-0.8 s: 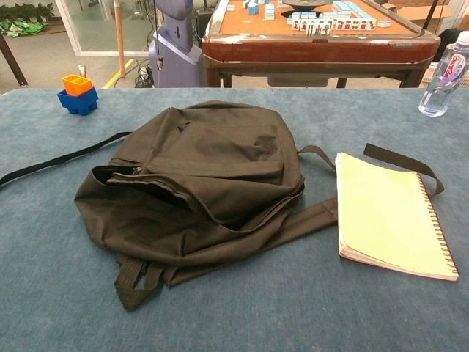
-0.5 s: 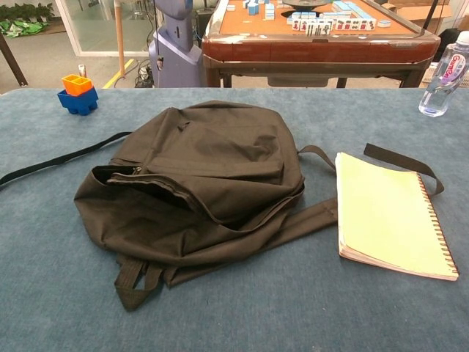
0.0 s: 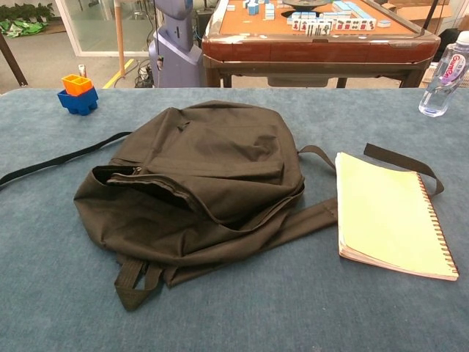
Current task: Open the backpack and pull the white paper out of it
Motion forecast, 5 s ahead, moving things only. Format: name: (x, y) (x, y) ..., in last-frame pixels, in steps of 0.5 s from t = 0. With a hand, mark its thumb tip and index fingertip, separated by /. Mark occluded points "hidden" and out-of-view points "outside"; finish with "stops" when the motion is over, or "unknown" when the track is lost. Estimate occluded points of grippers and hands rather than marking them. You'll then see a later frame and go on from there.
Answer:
black backpack: (196, 191) (196, 191) (196, 191) (196, 191) (196, 188) (195, 181) (195, 177) (195, 175) (197, 174) stops
left robot hand: outside outside outside outside outside (116, 172)/(141, 131) (145, 183)/(171, 144) (185, 199)/(212, 162) (192, 201)/(215, 166) (193, 195)/(210, 165) (194, 188)/(204, 164)
right robot hand: outside (430, 168)/(374, 109) (292, 202)/(244, 155) (219, 200)/(200, 173) (205, 159)/(203, 138) (217, 115)/(217, 92) (223, 98)/(224, 76) (226, 94)/(228, 73) (229, 97)/(231, 75) stops

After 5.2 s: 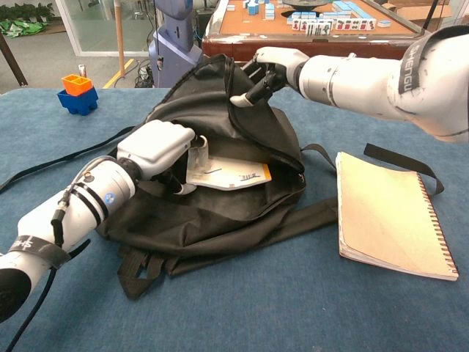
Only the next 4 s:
black backpack: (199, 171) (201, 168) (202, 168) (202, 173) (201, 182) stops
white paper booklet with yellow stripe: (226, 161) (229, 148) (214, 127) (167, 93) (82, 38) (76, 71) (123, 128) (144, 151) (144, 152)
left robot hand: (195, 186)/(202, 165) (202, 159)/(203, 149) (183, 117)/(181, 104) (145, 69)/(142, 50) outside (53, 22)/(50, 17) (126, 115)/(128, 89) (119, 148)/(132, 93) (21, 138)/(37, 85)
right robot hand: (231, 100)/(234, 78) (239, 89)/(242, 70) (245, 89)/(248, 70) (245, 105)/(245, 82) (242, 144)/(220, 107) (267, 148)/(232, 103) (318, 111)/(287, 68) (367, 106)/(338, 66) (418, 106)/(388, 75)

